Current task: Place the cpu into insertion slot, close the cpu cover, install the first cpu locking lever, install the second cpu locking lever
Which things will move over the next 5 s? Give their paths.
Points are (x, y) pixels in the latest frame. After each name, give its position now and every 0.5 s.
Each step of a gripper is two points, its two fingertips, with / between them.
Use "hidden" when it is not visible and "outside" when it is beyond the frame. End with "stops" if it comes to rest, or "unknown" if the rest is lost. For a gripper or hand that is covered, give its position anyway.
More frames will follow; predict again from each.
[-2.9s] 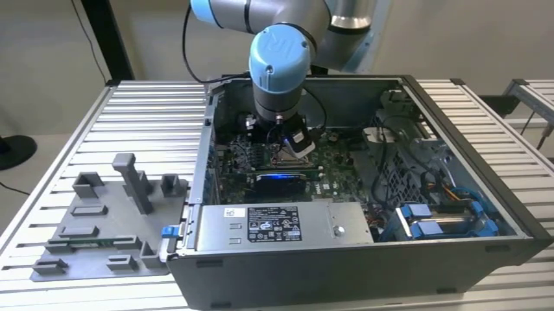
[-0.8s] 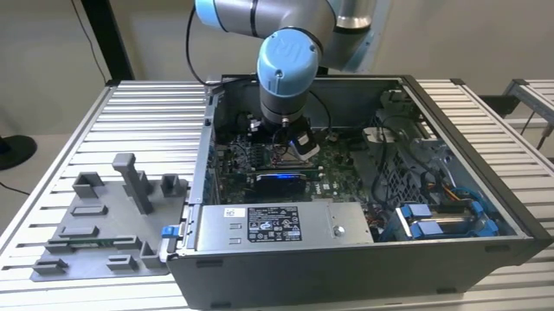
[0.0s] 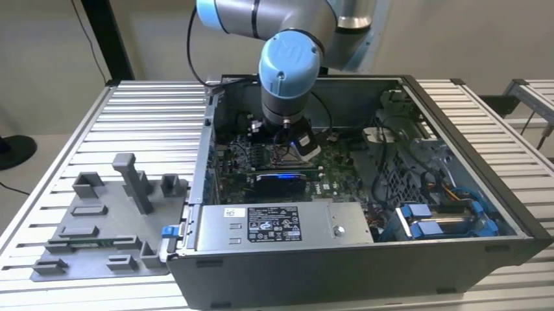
gripper: (280, 141)/(280, 141) (280, 142)/(280, 142) (280, 142)/(280, 142) (281, 143)/(281, 143) (282, 143)/(282, 143) (284, 142)/(284, 142) (284, 138)/(284, 138) (284, 132)/(284, 132) (279, 131)/(279, 131) (273, 133)/(273, 133) (273, 136)/(273, 136)

